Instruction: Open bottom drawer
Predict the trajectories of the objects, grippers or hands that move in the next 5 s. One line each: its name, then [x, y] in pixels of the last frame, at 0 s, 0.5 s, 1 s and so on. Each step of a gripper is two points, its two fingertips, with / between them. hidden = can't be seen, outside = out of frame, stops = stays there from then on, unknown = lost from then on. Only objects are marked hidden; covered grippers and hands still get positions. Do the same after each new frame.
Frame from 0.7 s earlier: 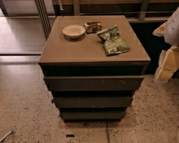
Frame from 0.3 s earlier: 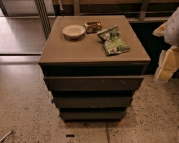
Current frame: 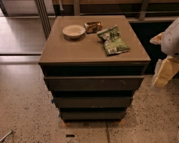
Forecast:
robot gripper with yellow fingers: [150, 42]/[154, 89] [134, 69]/[138, 111] [120, 89]/[123, 125] [119, 91]/[123, 127] [116, 98]/[121, 133] [115, 109]/[120, 140] [115, 115]/[120, 142] [115, 118]/[121, 142] [115, 118]/[120, 142] [115, 117]/[119, 142] [114, 115]/[118, 141]

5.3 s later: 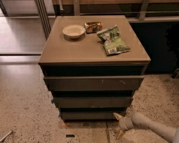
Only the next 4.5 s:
dark gray drawer: [93, 115] [93, 115] [93, 115] [93, 115] [93, 115] [93, 115] [93, 115] [93, 117] [93, 119] [93, 121]
robot gripper with yellow fingers: [113, 113]/[117, 139] [112, 111]/[116, 135] [110, 109]/[114, 132] [109, 108]/[113, 130] [108, 108]/[113, 130] [108, 109]/[113, 131] [109, 110]/[113, 132] [109, 111]/[114, 134] [110, 114]/[116, 137] [111, 117]/[118, 140]

